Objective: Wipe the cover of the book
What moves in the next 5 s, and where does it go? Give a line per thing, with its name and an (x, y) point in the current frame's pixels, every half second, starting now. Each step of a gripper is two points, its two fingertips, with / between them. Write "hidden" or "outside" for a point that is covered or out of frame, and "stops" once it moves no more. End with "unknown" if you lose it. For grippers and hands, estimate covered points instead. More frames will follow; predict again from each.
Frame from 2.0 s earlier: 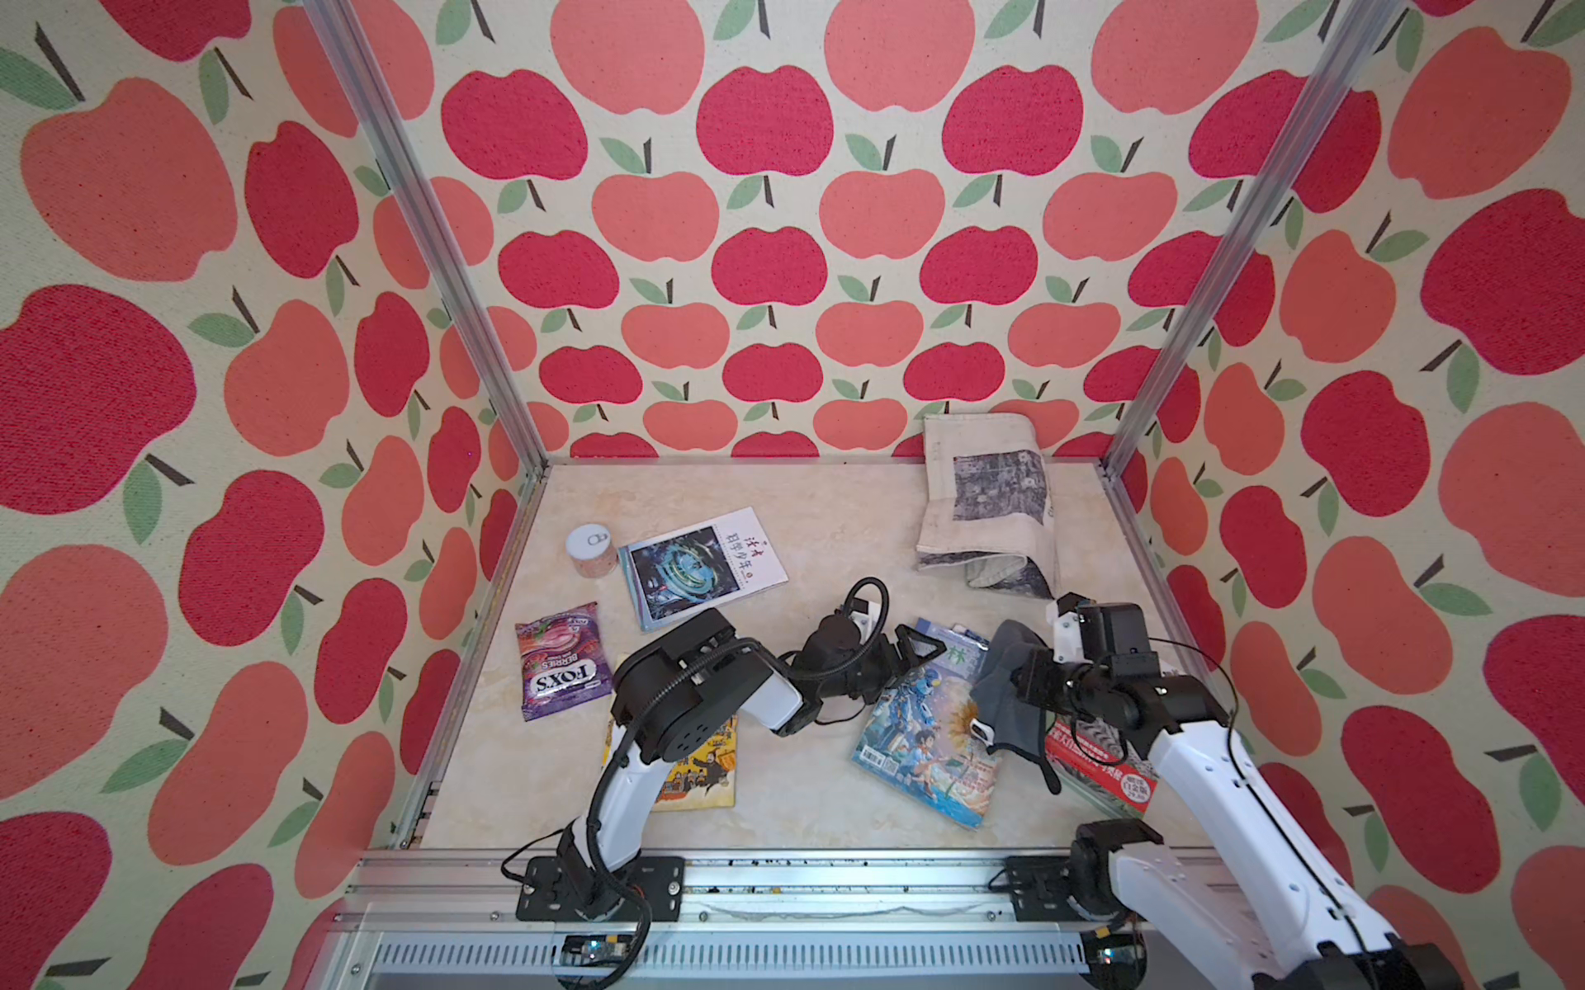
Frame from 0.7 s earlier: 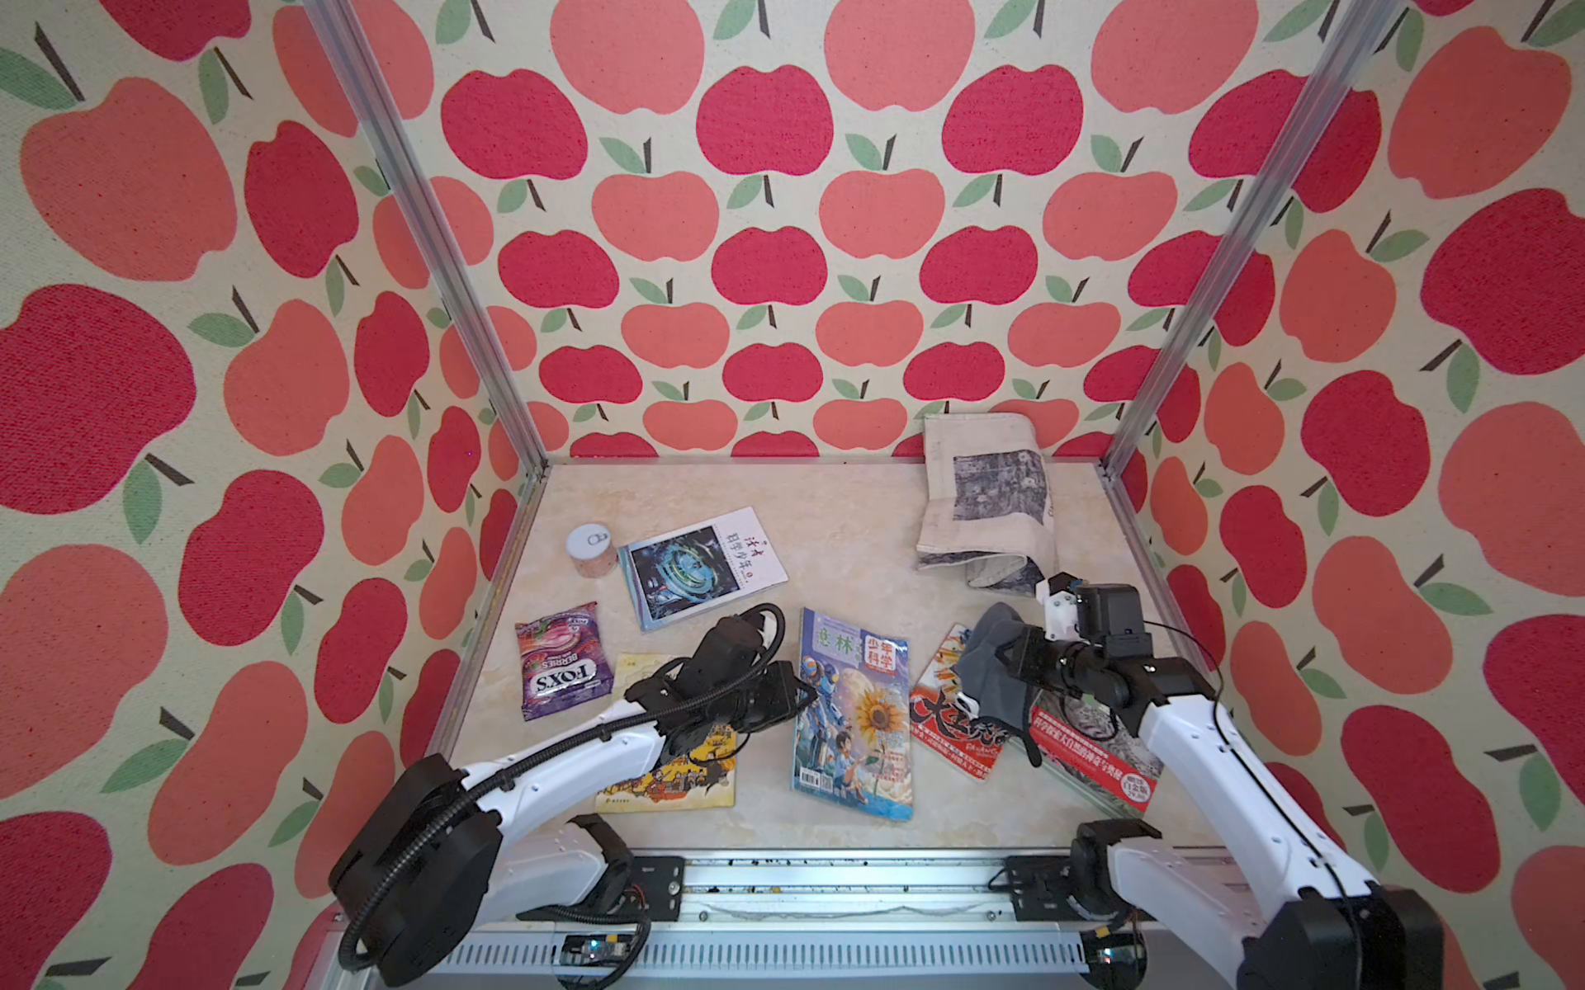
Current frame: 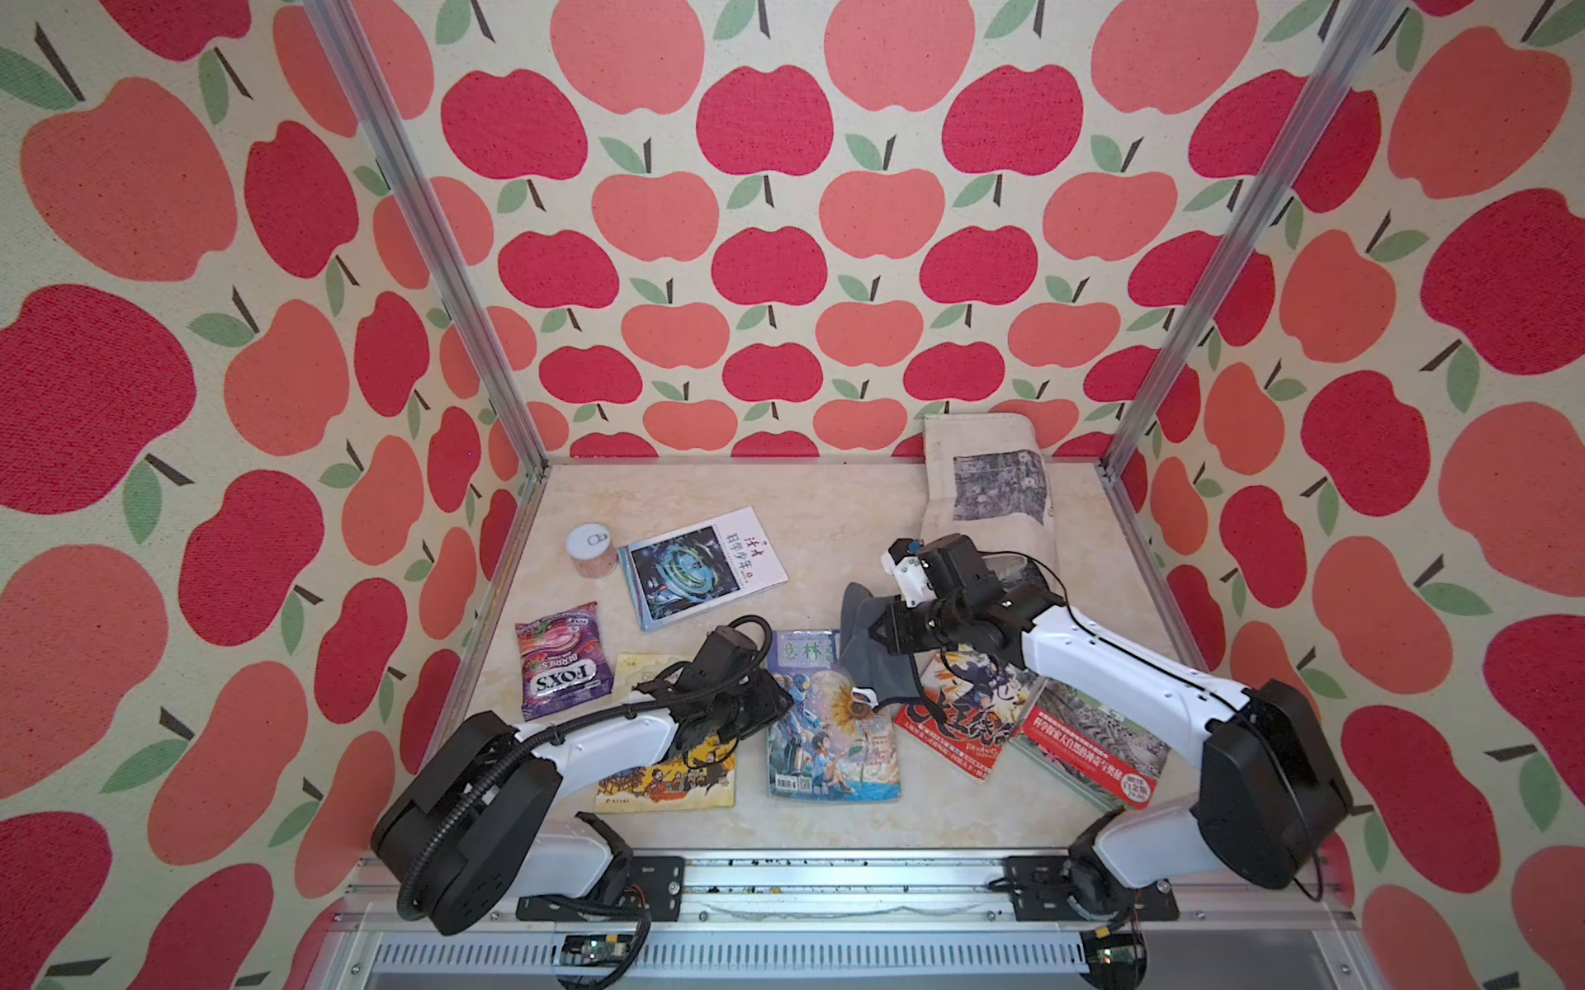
dark grey cloth: (879, 648) (866, 654) (852, 659) (855, 661) (790, 657) (836, 662) (819, 662) (819, 666) (829, 674) (798, 678) (778, 697)
robot's left gripper: (774, 711)/(792, 701) (724, 691)/(770, 660) (703, 689)/(748, 656) (705, 691)/(751, 659) (702, 692)/(749, 660) (699, 695)/(747, 663) (702, 683)/(749, 651) stops
robot's right gripper: (872, 631)/(877, 631) (783, 626)/(787, 625) (812, 651)/(816, 650) (854, 655)/(858, 655) (772, 648)/(777, 647) (827, 658)/(831, 657) (842, 660)/(846, 659) (771, 656)/(775, 654) (832, 669)/(836, 668) (779, 676)/(783, 674) (770, 691)/(774, 689)

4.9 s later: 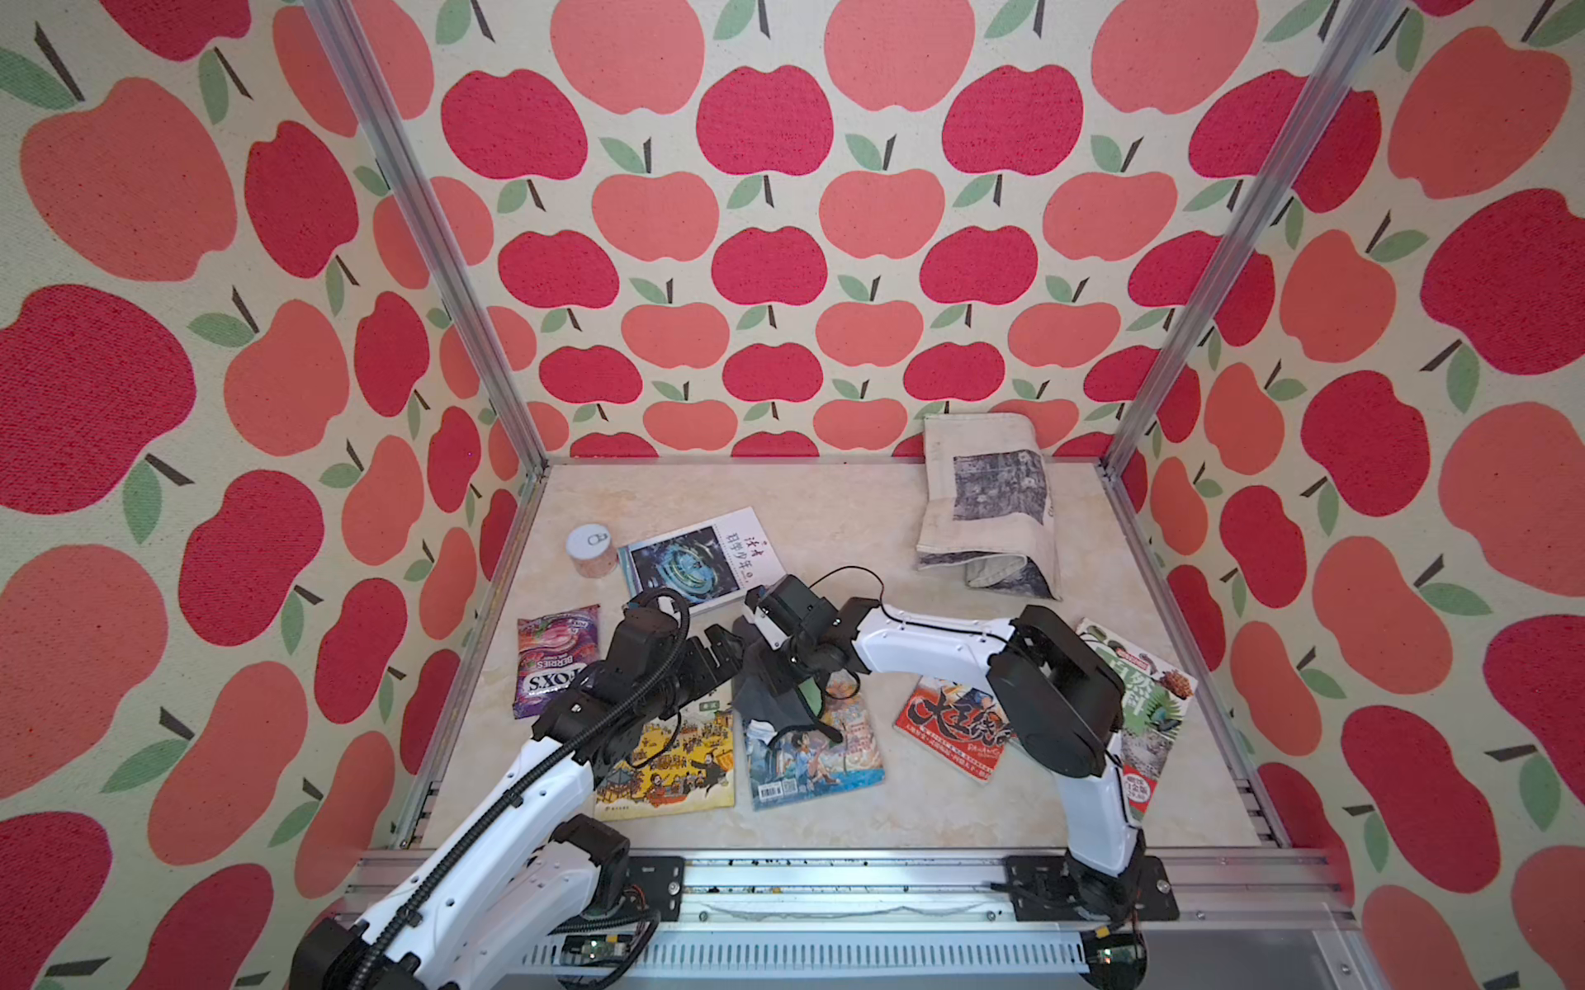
dark grey cloth: (775, 681) (783, 738) (772, 725) (769, 691) (781, 755) (820, 770) (850, 771) (790, 791) (810, 788) (841, 776) (835, 720)
robot's left gripper: (696, 675)/(744, 643) (695, 680)/(743, 646) (673, 671)/(716, 634) (655, 685)/(688, 640) (660, 691)/(693, 645) (661, 688)/(694, 642) (663, 686)/(695, 640) (664, 683)/(696, 638) (668, 686)/(701, 641) (685, 680)/(720, 636) (692, 671)/(730, 630)
robot's right gripper: (761, 676)/(765, 674) (771, 739)/(775, 736) (765, 708)/(769, 706) (752, 667)/(755, 665) (767, 758)/(771, 754) (807, 766)/(811, 763) (854, 762)/(858, 759) (764, 789)/(767, 785) (786, 786)/(789, 782) (827, 779)/(831, 775) (825, 721)/(828, 719)

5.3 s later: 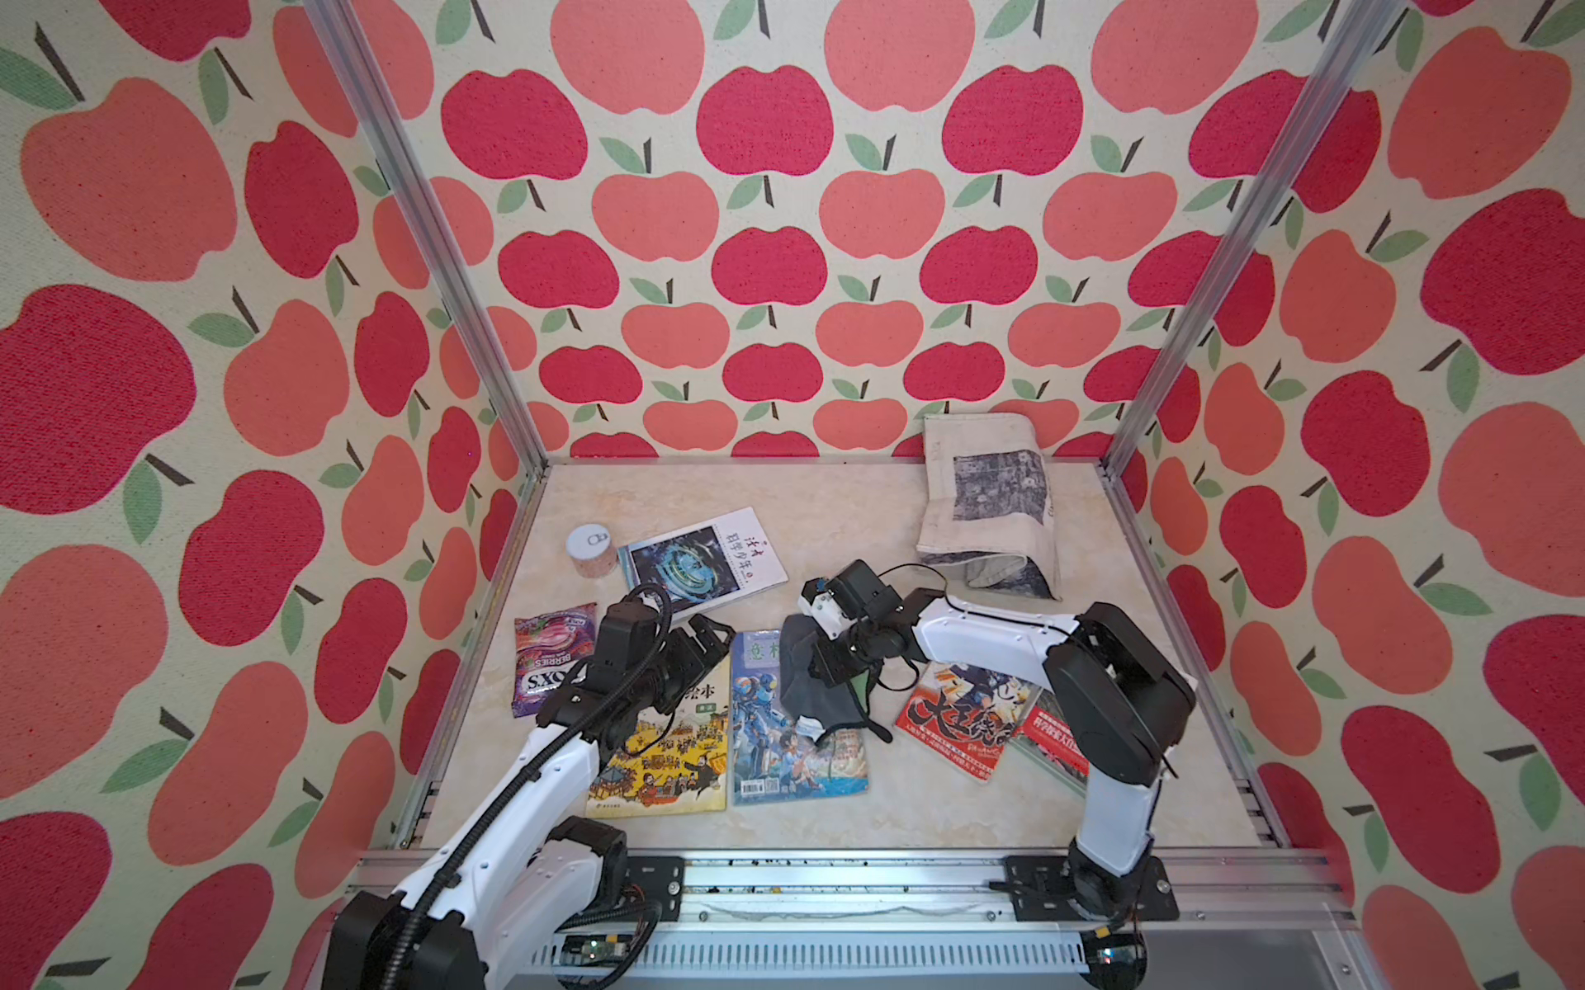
blue sunflower-cover book: (795, 710) (795, 710) (795, 710) (795, 710) (795, 710) (797, 775) (795, 792) (797, 791) (806, 775) (817, 721) (829, 703)
dark grey cloth: (825, 673) (827, 679) (829, 718) (826, 693) (825, 631) (842, 705) (860, 724) (879, 729) (896, 749) (880, 673) (859, 638)
robot's left gripper: (694, 672)/(732, 632) (696, 671)/(735, 632) (700, 676)/(739, 638) (700, 678)/(739, 641) (697, 681)/(736, 644) (696, 685)/(737, 647) (732, 710)/(782, 684) (712, 797)/(770, 771) (742, 798)/(801, 770) (766, 714)/(813, 681) (778, 689)/(823, 659)
robot's right gripper: (811, 672)/(815, 671) (812, 659)/(816, 657) (813, 741)/(817, 739) (813, 679)/(817, 678) (812, 626)/(815, 625) (829, 699)/(833, 697) (844, 717)/(848, 714) (870, 730)/(874, 729) (875, 757)/(879, 757) (866, 646)/(871, 646) (858, 638)/(862, 638)

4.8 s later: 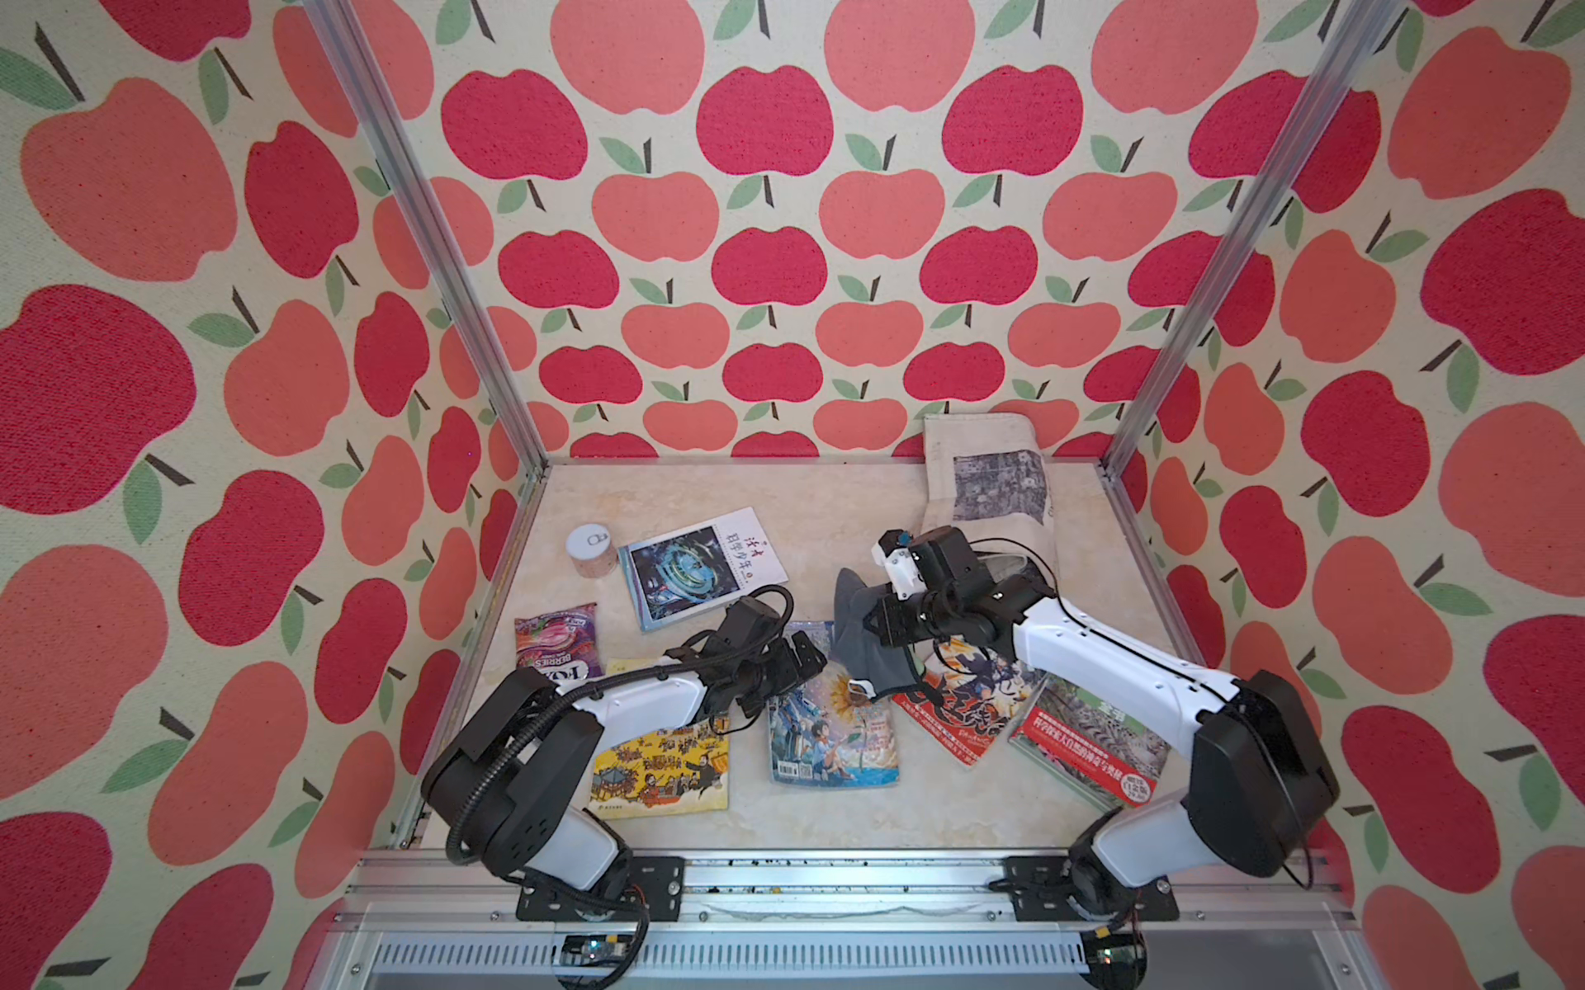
dark grey cloth: (874, 634) (837, 643) (797, 641) (859, 646) (815, 653) (815, 646) (835, 640) (823, 628) (794, 633) (812, 673) (823, 704)
robot's left gripper: (778, 690)/(824, 660) (760, 696)/(806, 666) (750, 697)/(794, 664) (743, 693)/(786, 659) (791, 769)/(844, 774) (796, 763)/(854, 791) (782, 764)/(828, 779) (794, 795)/(796, 796) (779, 803)/(781, 804) (779, 796)/(781, 797) (766, 795)/(768, 795)
robot's right gripper: (866, 622)/(870, 622) (824, 638)/(828, 637) (787, 637)/(791, 636) (850, 639)/(854, 639) (804, 652)/(808, 651) (804, 640)/(808, 640) (852, 633)/(856, 633) (803, 616)/(807, 615) (765, 608)/(769, 608) (772, 699)/(776, 697) (839, 658)/(843, 658)

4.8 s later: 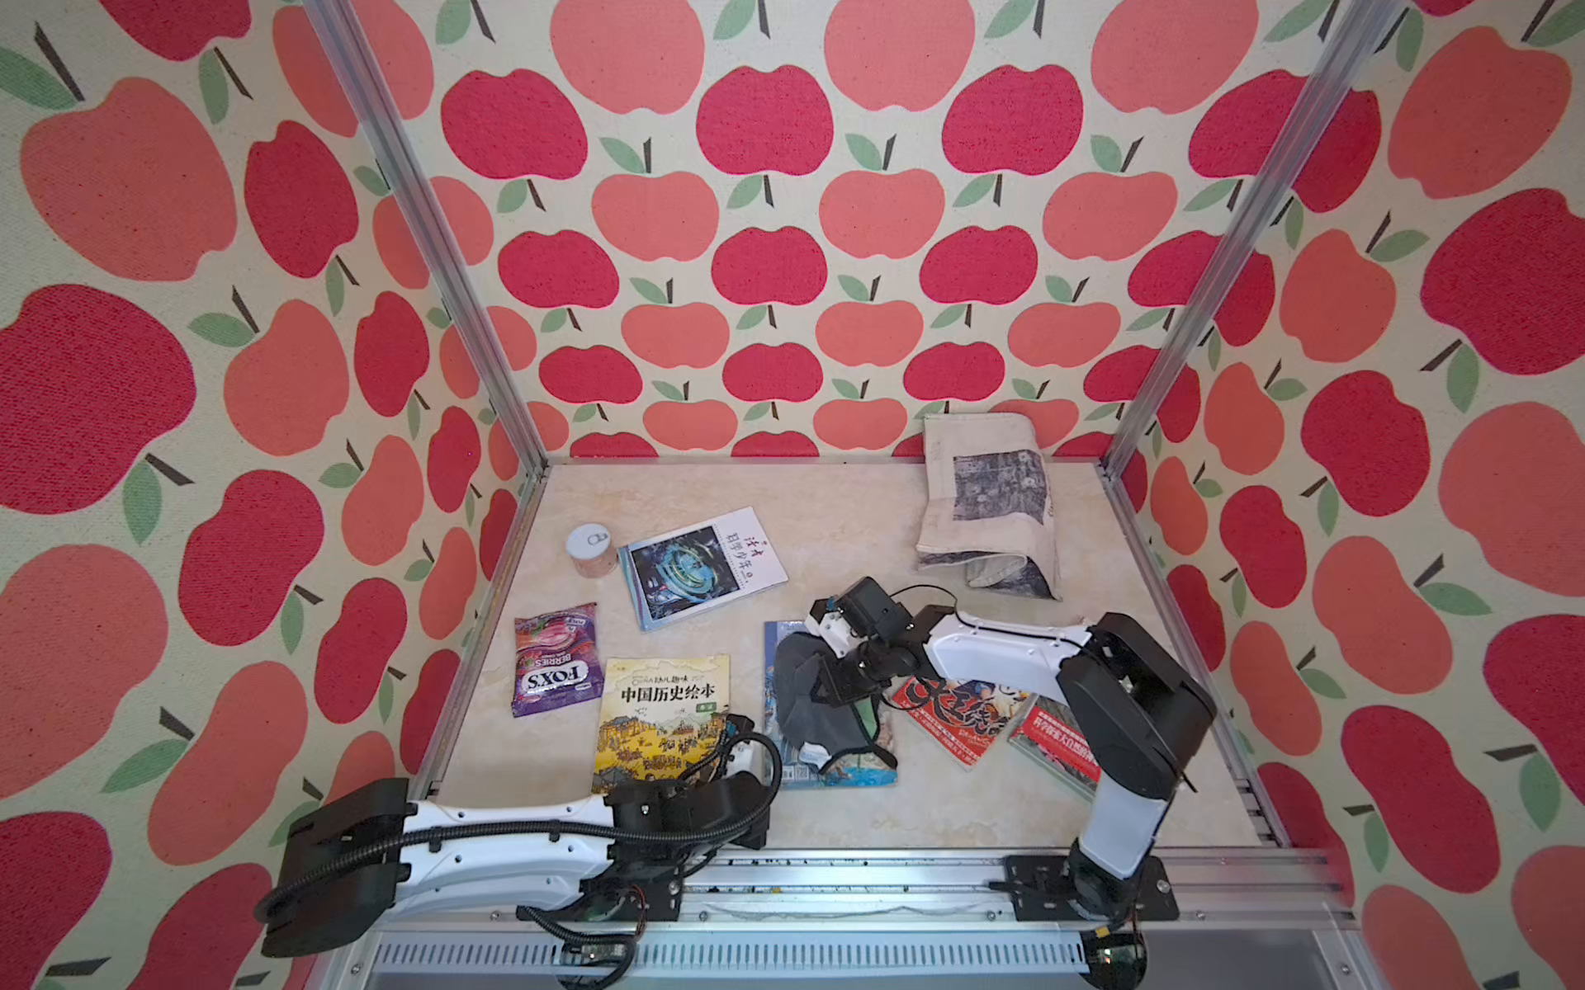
dark grey cloth: (822, 698) (823, 712) (824, 726) (828, 737) (847, 735) (931, 635) (962, 601) (969, 611) (973, 625) (989, 640) (1009, 648)
robot's left gripper: (767, 796)/(769, 796) (775, 789)/(777, 789) (787, 783)/(789, 784) (771, 781)/(773, 782) (759, 731)/(768, 732) (719, 641)/(771, 627) (708, 660)/(760, 637) (723, 658)/(772, 634) (732, 650)/(781, 629) stops
robot's right gripper: (813, 697)/(816, 696) (840, 643)/(844, 643) (863, 737)/(867, 735) (787, 734)/(790, 731) (834, 730)/(838, 728) (929, 620)/(933, 620) (943, 581)/(983, 595) (948, 566)/(1010, 567) (965, 596)/(1029, 598) (998, 596)/(1066, 603) (890, 643)/(934, 656)

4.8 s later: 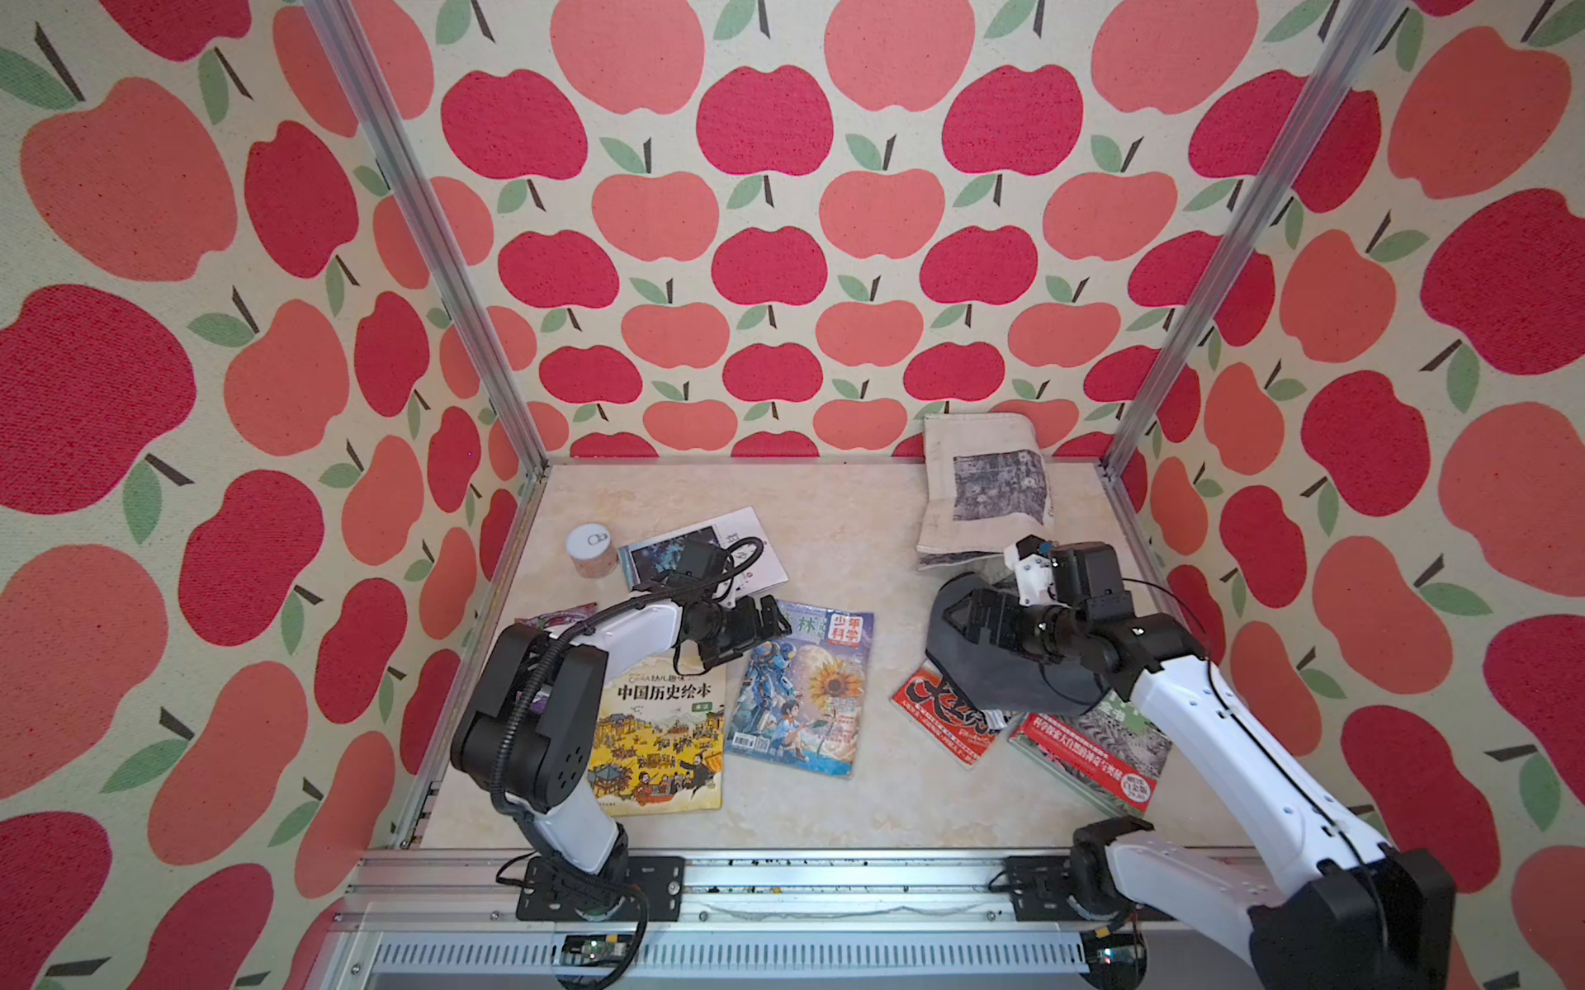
blue sunflower-cover book: (805, 686) (813, 688) (819, 688) (816, 676) (813, 663) (825, 636) (817, 616) (807, 596) (802, 602) (798, 610) (796, 617)
robot's left gripper: (743, 652)/(790, 630) (750, 656)/(796, 634) (770, 675)/(810, 651) (778, 680)/(795, 667) (780, 666)/(783, 663) (792, 631)/(793, 629) (798, 608)/(798, 606) (774, 594)/(774, 592) (758, 607)/(759, 604) (757, 622)/(758, 619) (753, 629)/(754, 626)
robot's right gripper: (945, 614)/(995, 630) (848, 681)/(891, 694) (837, 693)/(872, 706) (834, 685)/(865, 697) (862, 660)/(895, 676) (868, 632)/(892, 651) (843, 599)/(845, 624) (831, 556)/(823, 582) (854, 555)/(844, 576) (847, 576)/(844, 584) (846, 586)/(844, 591)

